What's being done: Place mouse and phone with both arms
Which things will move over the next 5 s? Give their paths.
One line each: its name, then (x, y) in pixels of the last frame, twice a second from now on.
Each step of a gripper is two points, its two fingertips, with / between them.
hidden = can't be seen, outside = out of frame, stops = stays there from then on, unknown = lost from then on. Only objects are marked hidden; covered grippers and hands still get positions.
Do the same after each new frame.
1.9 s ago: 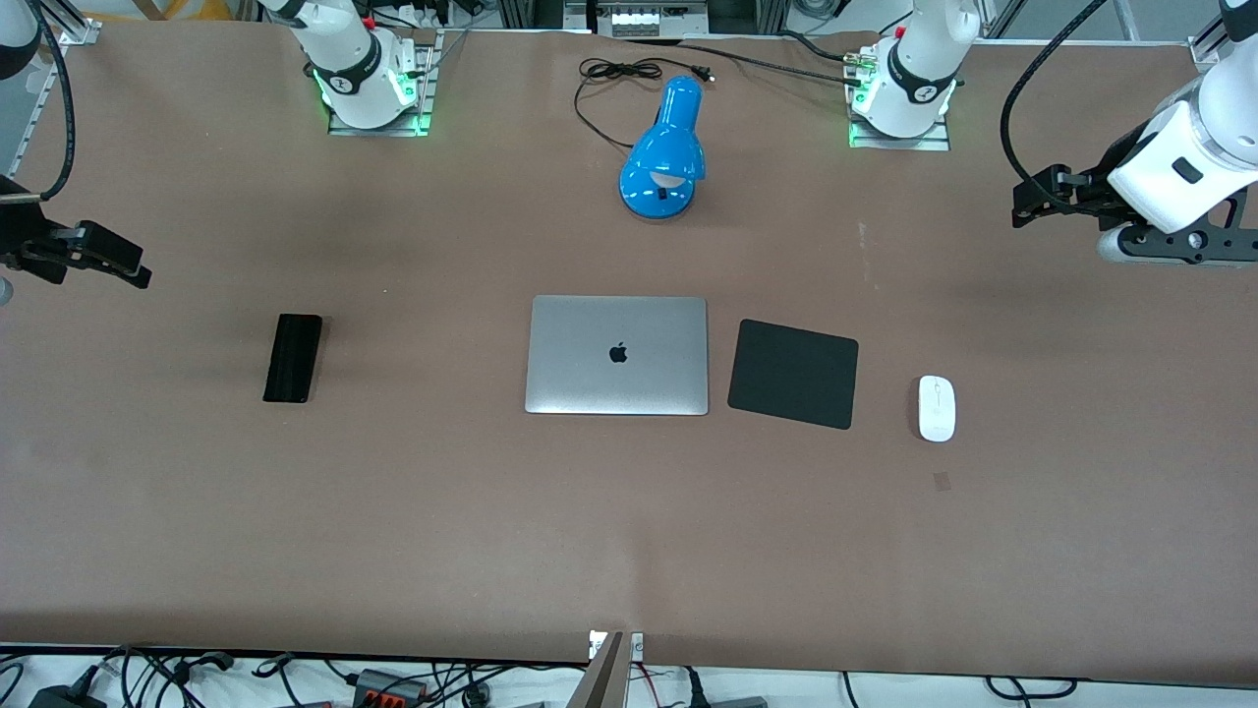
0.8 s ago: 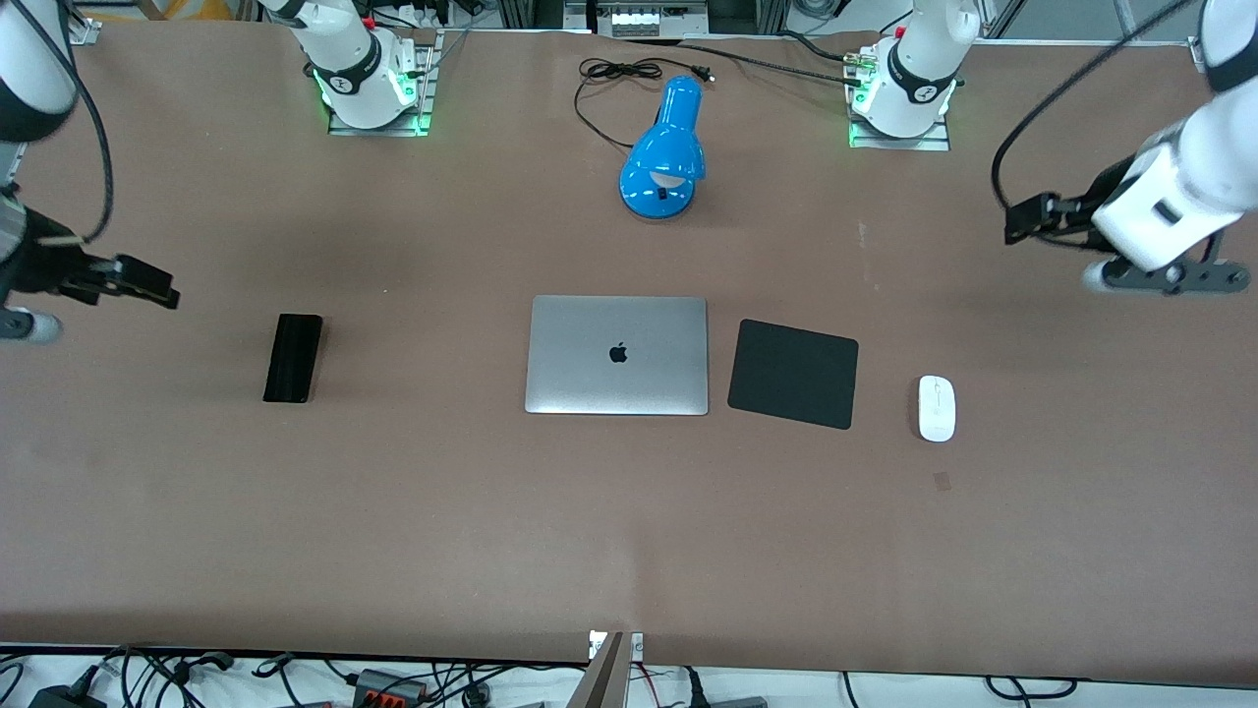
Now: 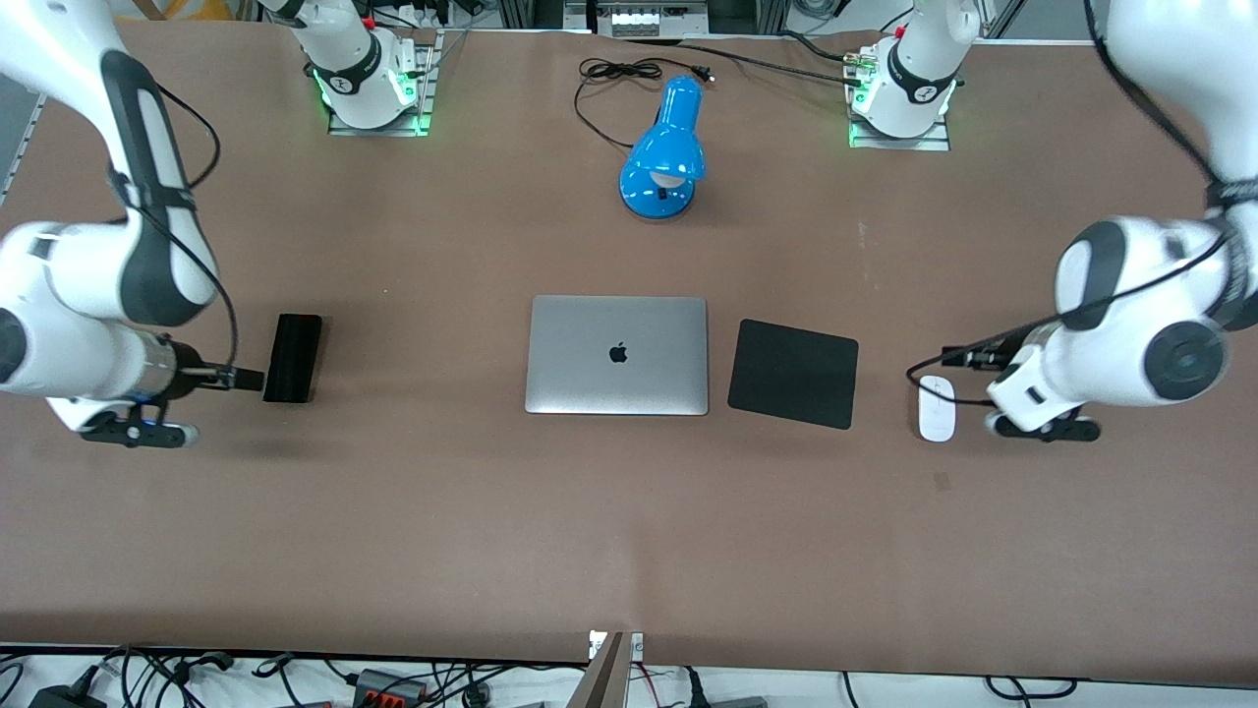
black phone: (293, 358) (293, 358) (293, 358) (293, 358) (294, 358) (296, 359) (298, 360) (328, 365) (362, 372) (439, 370) (470, 363)
white computer mouse: (936, 407) (936, 407) (936, 407) (936, 407) (927, 404) (906, 396) (886, 389) (842, 377) (794, 364) stops
robot's left gripper: (948, 357)/(1009, 360) (924, 377)/(978, 385) (907, 380)/(958, 392) (907, 388)/(957, 402) (916, 394)/(965, 407) (920, 397)/(953, 405) (881, 378)/(913, 387) (809, 348)/(842, 356) (774, 349)/(806, 355) (772, 351)/(803, 357) (766, 352)/(815, 359)
robot's right gripper: (200, 376)/(258, 382) (240, 372)/(291, 380) (255, 361)/(303, 370) (270, 356)/(317, 366) (273, 353)/(320, 362) (274, 353)/(321, 362) (280, 354)/(318, 361) (282, 361)/(323, 367) (346, 370)/(387, 373) (415, 367)/(456, 370) (449, 362)/(490, 362)

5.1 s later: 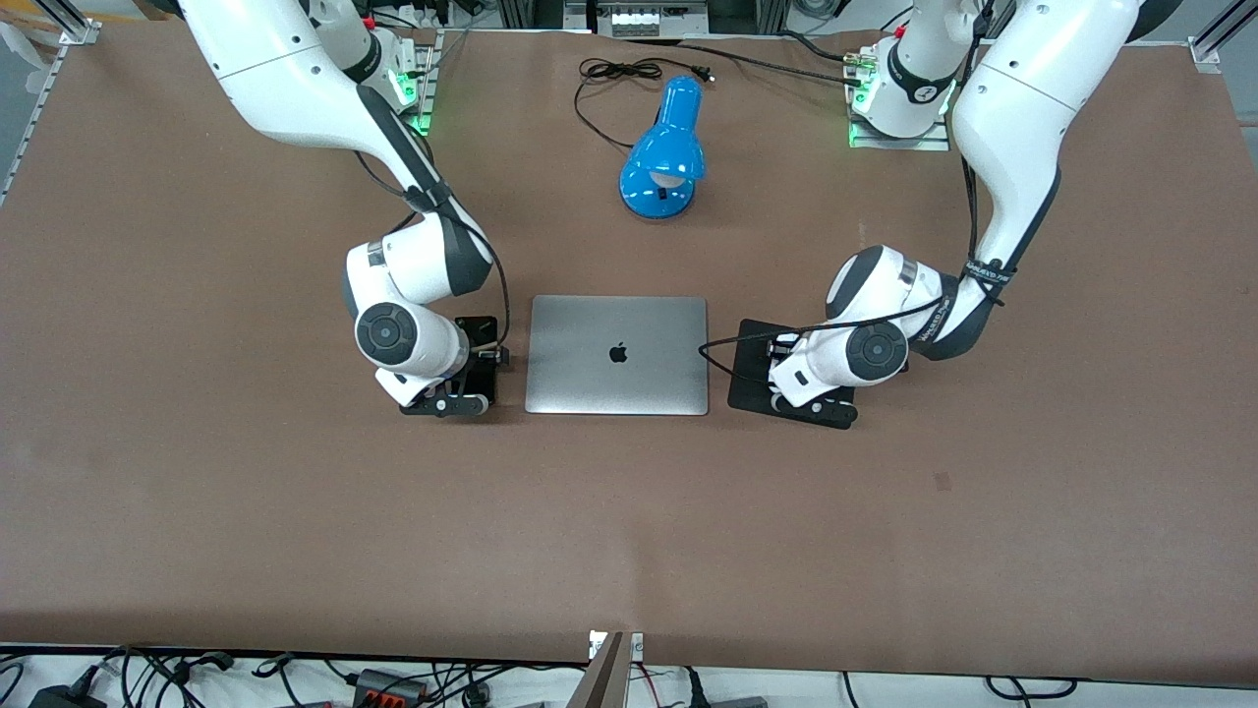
robot's left gripper: (768, 351)/(817, 359) (841, 351)/(898, 352) (919, 314)/(986, 311) (974, 257)/(1050, 257) (1020, 247)/(1093, 240) (989, 242)/(1063, 240) (999, 242)/(1074, 245) stops
robot's right gripper: (453, 361)/(493, 360) (468, 356)/(508, 354) (447, 368)/(498, 367) (323, 355)/(386, 360) (182, 360)/(248, 372) (56, 342)/(134, 350) (32, 321)/(114, 326) (74, 267)/(151, 269) (82, 266)/(158, 268) (81, 267)/(157, 269) (71, 264)/(147, 266)

